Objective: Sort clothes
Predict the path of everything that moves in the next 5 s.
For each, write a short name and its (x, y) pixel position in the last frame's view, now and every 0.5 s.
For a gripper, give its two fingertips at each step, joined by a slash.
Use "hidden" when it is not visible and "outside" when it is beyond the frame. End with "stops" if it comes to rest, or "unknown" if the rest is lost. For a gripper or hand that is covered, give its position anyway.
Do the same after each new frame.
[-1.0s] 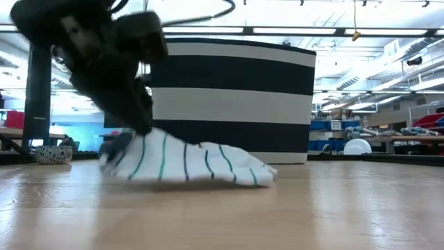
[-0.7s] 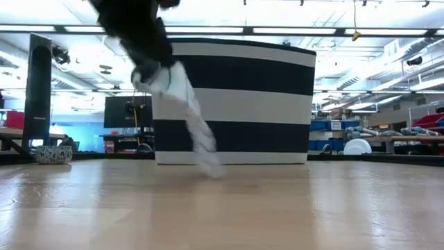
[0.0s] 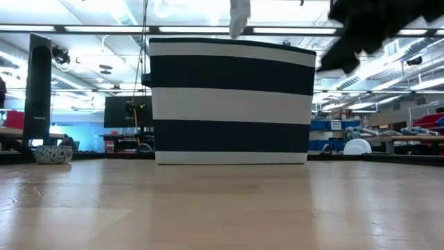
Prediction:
white striped cloth: (239, 14) (251, 30) hidden hidden hidden hidden hidden hidden hidden hidden hidden
robot's left gripper: outside (246, 5)/(246, 5) (249, 38)/(251, 35) (225, 18)/(227, 14) outside outside (123, 32)/(117, 26) (125, 62)/(121, 57) (122, 77)/(118, 73) (119, 61)/(115, 56) (113, 62)/(108, 58)
robot's right gripper: (321, 56)/(316, 69) (334, 110)/(329, 119) (336, 106)/(330, 117) (334, 109)/(327, 116) (332, 110)/(328, 119) (347, 110)/(338, 119) (347, 106)/(338, 116) (348, 108)/(339, 117) (349, 112)/(340, 120) (353, 110)/(342, 120) (354, 111)/(343, 121)

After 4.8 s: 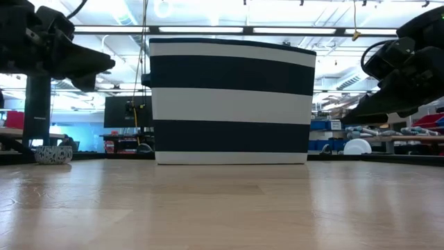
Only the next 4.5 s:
robot's left gripper: (113, 63)/(109, 58) (112, 64)/(107, 60) (113, 52)/(108, 47) stops

